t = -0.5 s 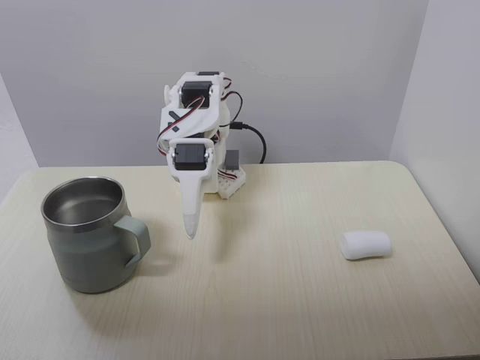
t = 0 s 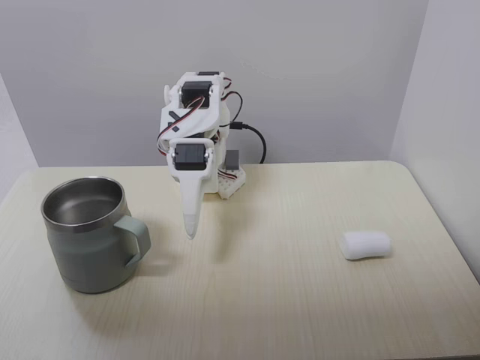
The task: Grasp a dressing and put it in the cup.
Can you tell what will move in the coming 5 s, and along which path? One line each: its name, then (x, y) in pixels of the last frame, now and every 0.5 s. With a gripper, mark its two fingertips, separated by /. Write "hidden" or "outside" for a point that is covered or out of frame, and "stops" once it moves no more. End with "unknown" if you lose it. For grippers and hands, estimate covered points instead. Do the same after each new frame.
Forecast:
white gauze dressing roll: (366, 245) (366, 245) (366, 245) (366, 245) (365, 245) (364, 244) (367, 231) (372, 210) (352, 186) (234, 172) (83, 163)
white robot gripper: (191, 238)/(192, 230) (241, 220)/(238, 215) (292, 202)/(284, 200) (336, 193)/(323, 191) (353, 220)/(337, 210) (371, 246)/(350, 229) (380, 242)/(358, 224) (385, 217)/(361, 204) (362, 191)/(342, 180) (237, 179)/(232, 168) (74, 173)/(91, 161)

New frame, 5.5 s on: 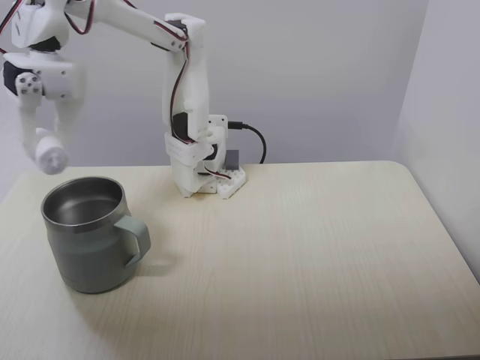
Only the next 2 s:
white gauze dressing roll: (47, 151) (59, 175) (71, 180) hidden hidden
white robot gripper: (36, 161)/(60, 153) (47, 184)/(68, 171) (60, 190)/(81, 176) (58, 189)/(88, 176) (58, 189)/(89, 177)

